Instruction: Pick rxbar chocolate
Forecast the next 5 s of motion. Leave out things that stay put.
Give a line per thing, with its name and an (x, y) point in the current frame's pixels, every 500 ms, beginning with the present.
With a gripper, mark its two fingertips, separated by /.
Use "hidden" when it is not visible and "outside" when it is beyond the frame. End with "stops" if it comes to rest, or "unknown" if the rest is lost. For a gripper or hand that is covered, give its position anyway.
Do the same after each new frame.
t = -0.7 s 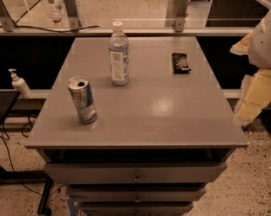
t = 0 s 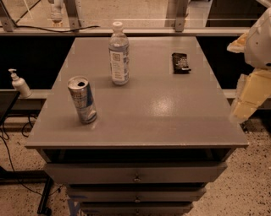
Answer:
robot gripper: (227, 49)/(234, 121) (204, 42)/(221, 106) (180, 35)/(209, 91) (165, 35)/(205, 86) (164, 36)/(208, 85) (163, 36)/(210, 80) (161, 35)/(212, 69) (166, 35)/(216, 61) (167, 41)/(215, 62) (166, 49)/(212, 66) (168, 56)/(205, 68)

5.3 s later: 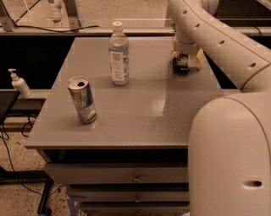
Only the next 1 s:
robot gripper: (170, 60)/(199, 68) (174, 60)/(190, 66) (171, 59)/(186, 65)

